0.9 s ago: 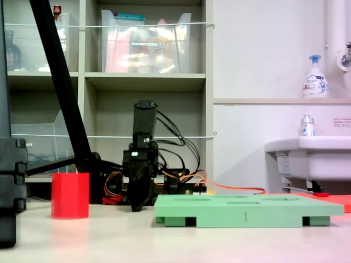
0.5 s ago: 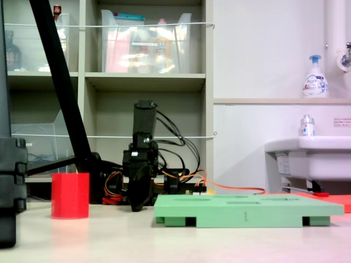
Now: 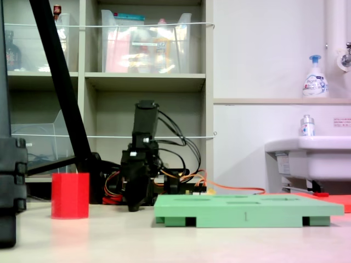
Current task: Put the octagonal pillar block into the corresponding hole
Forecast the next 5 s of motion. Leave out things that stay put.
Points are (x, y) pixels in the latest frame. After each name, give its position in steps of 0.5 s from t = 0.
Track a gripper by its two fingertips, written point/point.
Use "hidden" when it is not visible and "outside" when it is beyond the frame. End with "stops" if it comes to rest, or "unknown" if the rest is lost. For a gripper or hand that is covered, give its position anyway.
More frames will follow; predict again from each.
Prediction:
red octagonal pillar block: (70, 196) (70, 196) (70, 196) (70, 196) (72, 195) (74, 195) (76, 195) (122, 180) (167, 166) (207, 156) (219, 166)
black robot gripper: (132, 210)/(134, 210) (92, 187)/(114, 209) (67, 159)/(105, 183) (42, 131)/(95, 158) (41, 142)/(95, 166) (46, 163)/(97, 184) (52, 184)/(99, 202) (99, 170)/(144, 182) (147, 156)/(189, 162) (188, 147)/(228, 149) (201, 157)/(241, 158)

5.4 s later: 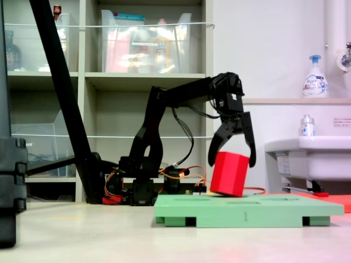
red octagonal pillar block: (229, 174) (231, 178) (233, 182) (233, 188) (231, 193) stops
black robot gripper: (211, 165)/(252, 166) (213, 169)/(254, 171) (215, 172)/(255, 176) (208, 162)/(258, 173) (205, 127)/(243, 137) (191, 107)/(194, 107) (149, 159)/(152, 160) (140, 176)/(143, 176) (142, 154)/(145, 155) (142, 189)/(145, 190) (141, 210)/(145, 210)

